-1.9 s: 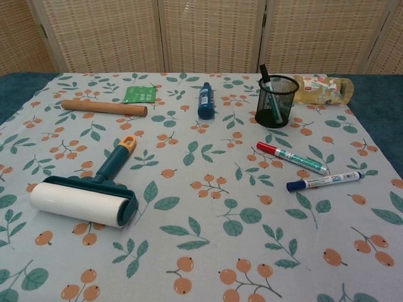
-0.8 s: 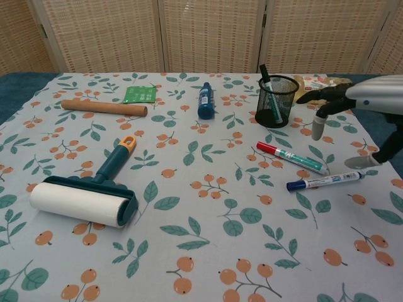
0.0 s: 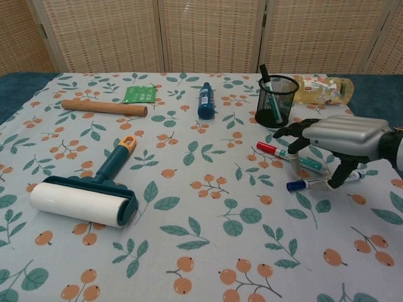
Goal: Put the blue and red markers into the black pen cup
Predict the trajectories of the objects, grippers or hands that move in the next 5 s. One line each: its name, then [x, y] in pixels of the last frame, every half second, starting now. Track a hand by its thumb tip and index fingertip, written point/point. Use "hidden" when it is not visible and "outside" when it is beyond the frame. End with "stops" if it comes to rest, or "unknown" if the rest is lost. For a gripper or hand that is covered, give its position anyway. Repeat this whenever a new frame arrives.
blue-capped white marker: [325, 181] [323, 181] [323, 151] [294, 90] [285, 52] [283, 50] [269, 80] [273, 92] stops
black-capped green marker: [271, 94] [271, 94] [271, 94] [271, 94] [271, 94] [271, 94] [271, 94] [280, 91] stops
five-fingered robot hand: [309, 186]/[296, 171] [305, 189]/[298, 177] [308, 162]/[308, 149] [277, 89]/[287, 74] [270, 45]/[283, 33] [271, 40]/[284, 32] [259, 65]/[269, 54] [266, 50]/[284, 2] [312, 75]/[304, 44] [338, 125]/[335, 106] [324, 139]/[326, 124]

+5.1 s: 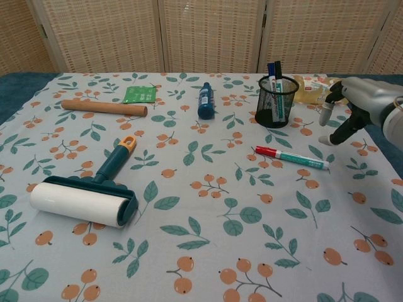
red-capped green marker: [292, 158] [292, 158] [292, 158] [291, 158] [288, 158] [293, 88] [299, 44] [286, 48] [260, 64] [269, 83] [269, 83]
five-fingered robot hand: [319, 139]/[322, 125] [292, 151]/[295, 138] [274, 154]/[278, 142] [268, 157]/[272, 145] [265, 159]/[268, 147] [269, 82]/[275, 71] [280, 32]/[289, 22] [274, 34]/[284, 25] [248, 46]/[261, 33] [249, 45]/[287, 3] [334, 23]/[343, 0]

